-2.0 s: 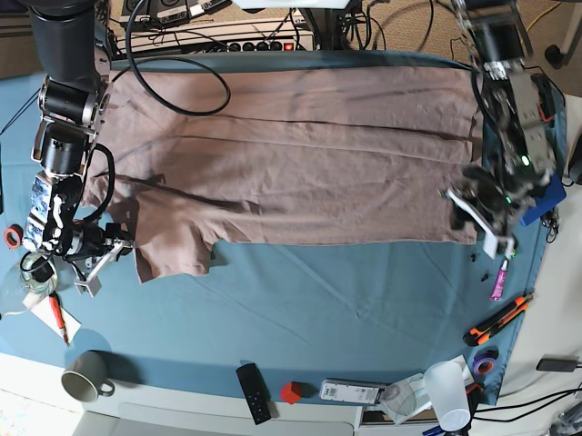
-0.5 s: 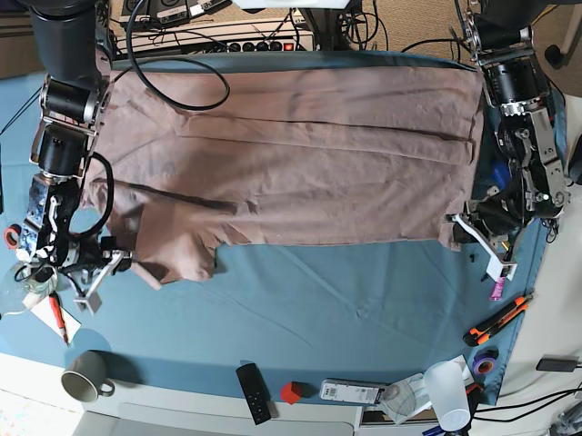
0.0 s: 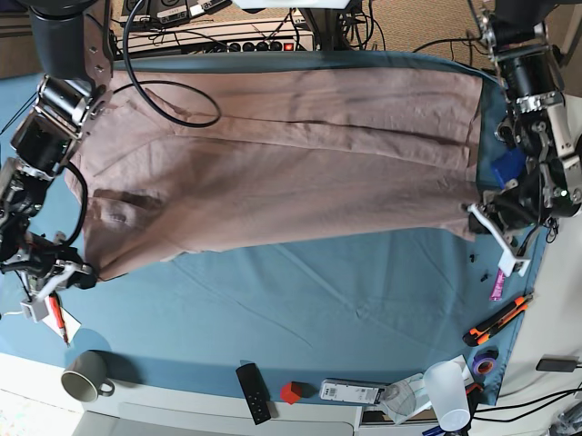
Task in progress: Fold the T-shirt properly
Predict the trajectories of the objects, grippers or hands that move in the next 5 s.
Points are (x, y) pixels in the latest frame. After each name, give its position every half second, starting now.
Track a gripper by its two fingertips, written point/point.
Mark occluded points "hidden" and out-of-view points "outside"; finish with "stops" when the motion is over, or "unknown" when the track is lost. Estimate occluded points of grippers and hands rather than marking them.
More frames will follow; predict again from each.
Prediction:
dusty pink T-shirt: (265, 157) (259, 146) (259, 137) (258, 128) (257, 125) (256, 124) (254, 123) stops
robot's left gripper: (469, 232)/(468, 232) (471, 201)/(470, 201) (472, 192)/(471, 192) (470, 175)/(468, 175) (469, 173)/(468, 173) (468, 158)/(467, 158) (468, 145)/(467, 145) (475, 155)/(454, 148) (466, 138)/(443, 135) (458, 132)/(437, 131) (436, 131)/(432, 130)
robot's right gripper: (99, 273)/(98, 272) (89, 244)/(88, 244) (92, 200)/(91, 201) (78, 168)/(77, 168) (72, 127)/(71, 127) (76, 106)/(75, 106) (91, 97)/(90, 97) (94, 101)/(88, 102) (92, 106)/(86, 107) stops

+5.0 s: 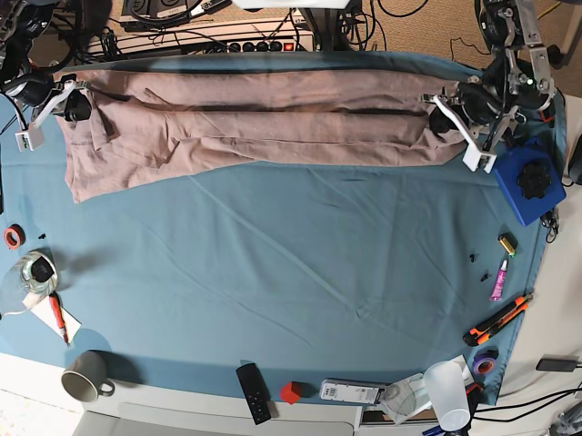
dusty pink T-shirt: (249, 123) (239, 123) (196, 126) (191, 126) (185, 126) stops
robot's left gripper: (436, 131)/(432, 130) (429, 137)/(425, 135) (315, 130)/(310, 126) (233, 131)/(229, 128) (232, 142)/(211, 123) (251, 151)/(249, 149) (284, 121)/(283, 120) stops
robot's right gripper: (92, 106)/(86, 107) (92, 106)/(86, 107) (90, 117)/(84, 118) (89, 118)/(84, 119) (89, 118)/(84, 119) (89, 118)/(84, 119) (55, 128)/(49, 128) (43, 152)/(39, 150) (60, 140)/(57, 138) (56, 154)/(50, 148) (81, 139)/(73, 133)

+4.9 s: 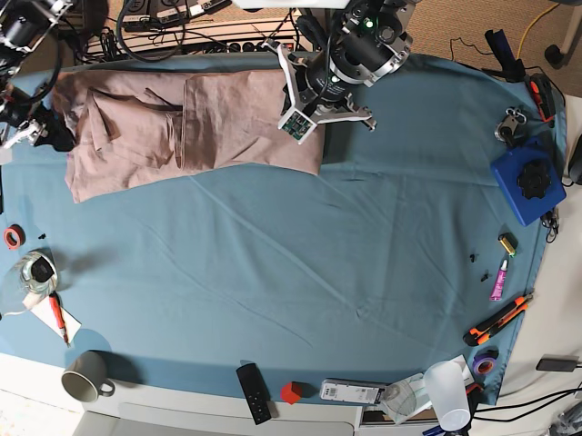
dusty pink T-shirt: (185, 126) (188, 126) (168, 130) (151, 133) (150, 133) (160, 131) (178, 130) (192, 129) (197, 124) stops
robot's left gripper: (283, 118)/(283, 117) (282, 120)/(281, 120) (282, 120)/(281, 120) (285, 115)/(285, 114) (317, 120)/(316, 119) (353, 132)/(353, 131) (391, 132)/(390, 132) stops
robot's right gripper: (77, 140)/(69, 134) (108, 142)/(100, 137) (112, 138)/(110, 137) (54, 165)/(52, 165) (54, 170)/(52, 170) (101, 172)/(98, 173) (154, 147)/(151, 149) (205, 128)/(203, 130) (225, 125)/(219, 133) (137, 148)/(136, 149) (156, 116)/(156, 116)

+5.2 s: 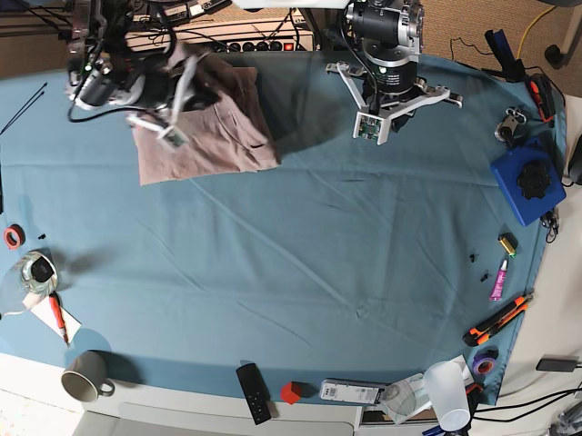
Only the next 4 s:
robot's left gripper: (391, 132)/(390, 132) (391, 132)/(390, 132) (390, 140)/(389, 140) (488, 144)/(487, 144) (486, 92)/(485, 92) (465, 20)/(464, 20) outside outside (429, 12)/(428, 12)
robot's right gripper: (208, 92)/(207, 92) (215, 124)/(214, 125) (202, 146)/(201, 146) (152, 162)/(151, 162) (123, 104)/(123, 105) (139, 18)/(138, 18) outside outside (189, 20)/(189, 20)

